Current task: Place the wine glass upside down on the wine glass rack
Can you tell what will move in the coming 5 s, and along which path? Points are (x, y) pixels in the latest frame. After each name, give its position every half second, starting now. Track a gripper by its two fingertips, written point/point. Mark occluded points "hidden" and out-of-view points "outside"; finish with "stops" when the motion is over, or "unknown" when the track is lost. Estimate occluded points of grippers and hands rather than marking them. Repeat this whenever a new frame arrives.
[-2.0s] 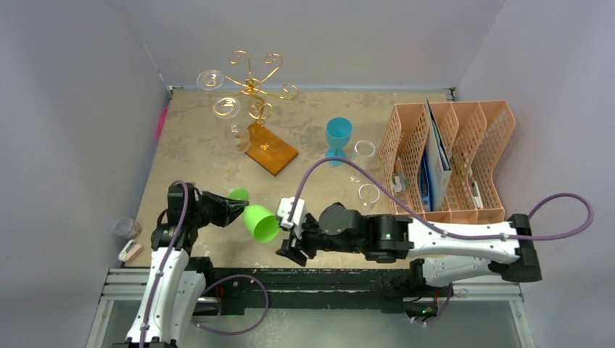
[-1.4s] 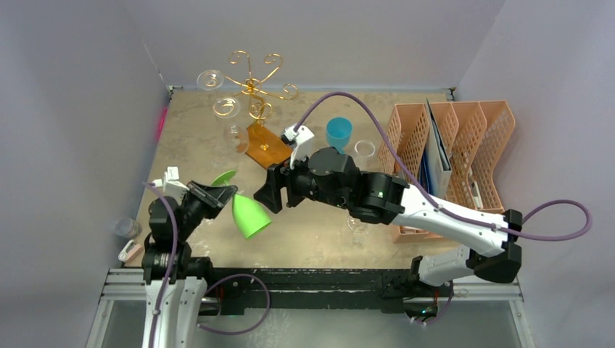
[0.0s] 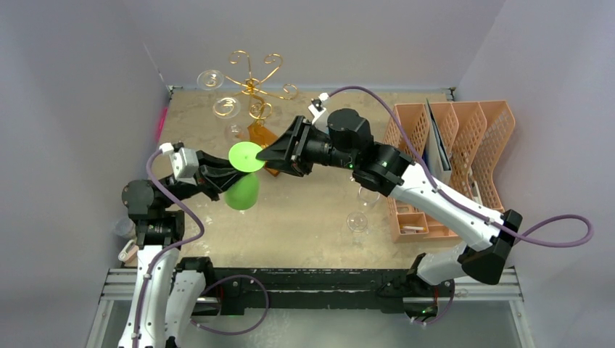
green wine glass: (243, 178) (247, 178) (266, 168) (307, 127) (312, 90) (291, 81) (280, 90) (289, 105) (297, 105) (300, 104) (296, 108)
robot's left gripper: (251, 163)/(252, 166) (252, 166)/(253, 169) (250, 161)/(256, 179) (242, 153)/(252, 165) (238, 151)/(250, 161) (240, 155)/(251, 165) (238, 154)/(250, 164) stops
robot's right gripper: (258, 156)/(266, 163) (254, 155)/(254, 156) (261, 148)/(261, 148) (307, 113)/(307, 113) (311, 74)/(311, 74) (286, 68)/(286, 68) (278, 75)/(278, 75) (286, 86)/(286, 86) (295, 86)/(295, 86) (299, 82)/(299, 83) (298, 79)/(300, 82)

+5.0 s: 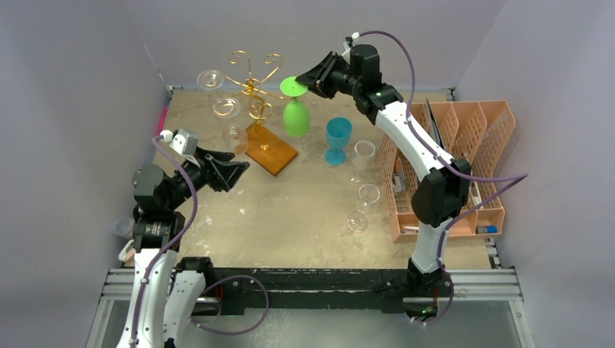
clear wine glass: (362, 161) (362, 161) (362, 161) (362, 161) (362, 161) (362, 161) (362, 161) (362, 161) (361, 161) (357, 162) (324, 177)
robot's left gripper: (235, 153)/(248, 161) (235, 154)/(248, 162) (233, 154)/(248, 163) (232, 152)/(248, 161) (232, 151)/(249, 161) (232, 151)/(249, 161) (232, 151)/(249, 161) (232, 151)/(249, 161) (232, 151)/(249, 161) (231, 152)/(248, 161) (242, 185)/(251, 176)
robot's right gripper: (298, 79)/(301, 82) (299, 76)/(309, 85) (325, 84)/(338, 90) (350, 134)/(364, 131) (342, 159)/(357, 153) (348, 157)/(360, 153) (349, 151)/(359, 149) (352, 150)/(359, 148) (352, 155)/(354, 154) (348, 156)/(348, 156) (315, 172)/(315, 172)

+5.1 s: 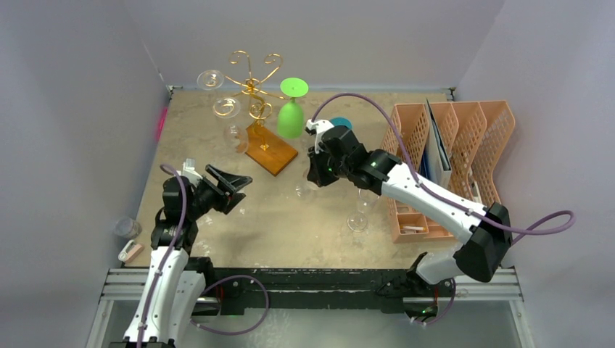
clear wine glass: (315, 181) (299, 188) (274, 194) (258, 196) (252, 195) (252, 195) (249, 195) (236, 195) (245, 187) (248, 186) (246, 179)
robot's left gripper: (244, 193)/(250, 179) (259, 199)/(257, 178) (260, 197)/(257, 180) (260, 200)/(258, 184) (259, 194)/(258, 190) (255, 189)/(254, 186) (238, 192)/(238, 189) (221, 184)/(223, 183) (245, 173)/(247, 175) (255, 179)/(256, 183) (255, 174)/(256, 177)
robot's right gripper: (309, 177)/(309, 177) (287, 182)/(287, 182) (272, 197)/(272, 197) (259, 201)/(259, 201) (257, 204)/(257, 204) (254, 210)/(265, 195) (264, 205)/(277, 187) (265, 200)/(280, 185) (269, 191)/(282, 176) (267, 197)/(276, 180) (252, 192)/(263, 182)

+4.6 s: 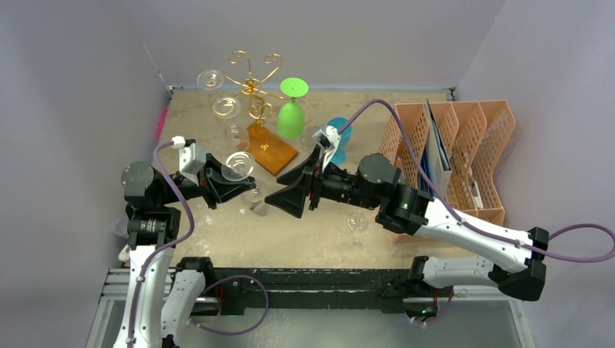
clear wine glass: (247, 185) (246, 177) (247, 177) (248, 177) (249, 177) (261, 163) (275, 149) (294, 132) (280, 123) (275, 112) (264, 119)
robot's left gripper: (255, 179)/(255, 182) (255, 174)/(256, 177) (254, 175)/(255, 178) (256, 175)/(256, 179) (254, 173)/(255, 177) (253, 170)/(254, 174) (248, 163)/(256, 177) (225, 151)/(237, 159) (191, 150)/(208, 153) stops
robot's right gripper: (265, 198)/(275, 180) (252, 182)/(263, 175) (254, 157)/(266, 159) (248, 167)/(256, 168) (252, 165)/(252, 165) (252, 162)/(252, 162) (278, 138)/(278, 138) (294, 119)/(294, 119) (278, 108)/(278, 108) (276, 96)/(276, 96) (266, 97)/(266, 97)

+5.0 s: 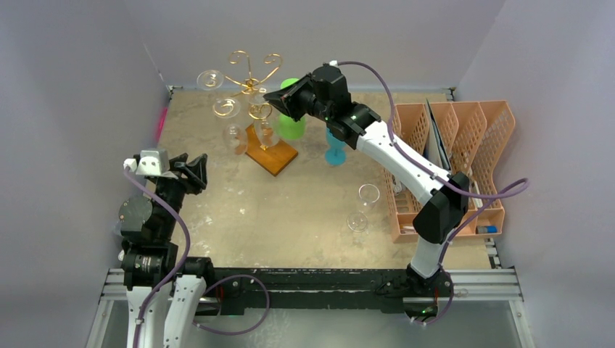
robot's left gripper: (188, 152)/(204, 153) (188, 153)/(204, 153) (187, 153)/(203, 154) (187, 153)/(203, 153) (187, 153)/(203, 153) (187, 153)/(203, 153) (187, 153)/(204, 153) (190, 152)/(207, 151) (192, 152)/(213, 150) (201, 149)/(222, 150) (201, 148)/(222, 149)
robot's right gripper: (266, 97)/(266, 97) (262, 101)/(262, 101) (260, 103)/(260, 103) (266, 107)/(266, 107) (270, 109)/(270, 109) (274, 106)/(276, 108) (281, 105)/(289, 116) (321, 134)/(333, 140) (330, 143)/(341, 144) (322, 132)/(334, 133) (328, 137)/(329, 137)

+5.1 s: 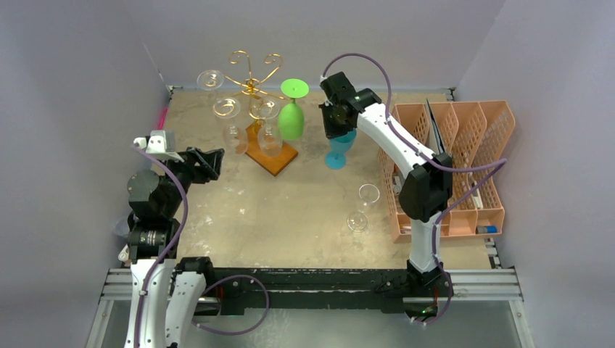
blue wine glass: (340, 144) (330, 159) (303, 181) (262, 196) (248, 201) (246, 202) (246, 202) (244, 203) (241, 200) (231, 188) (234, 182)
robot's left gripper: (201, 149)/(222, 149) (197, 156)/(215, 149) (222, 191)/(232, 171) (240, 204)/(240, 186) (243, 206)/(243, 193) (243, 207)/(242, 194) (246, 206)/(244, 194) (243, 200)/(243, 197) (227, 187)/(228, 185) (226, 165)/(228, 167) (243, 166)/(245, 169)
robot's right gripper: (330, 137)/(330, 137) (326, 147)/(326, 147) (301, 181)/(301, 181) (269, 206)/(269, 206) (253, 216)/(253, 216) (250, 215)/(250, 215) (251, 214)/(251, 214) (249, 217)/(249, 217) (259, 219)/(268, 203) (277, 185)/(290, 170) (253, 169)/(271, 157)

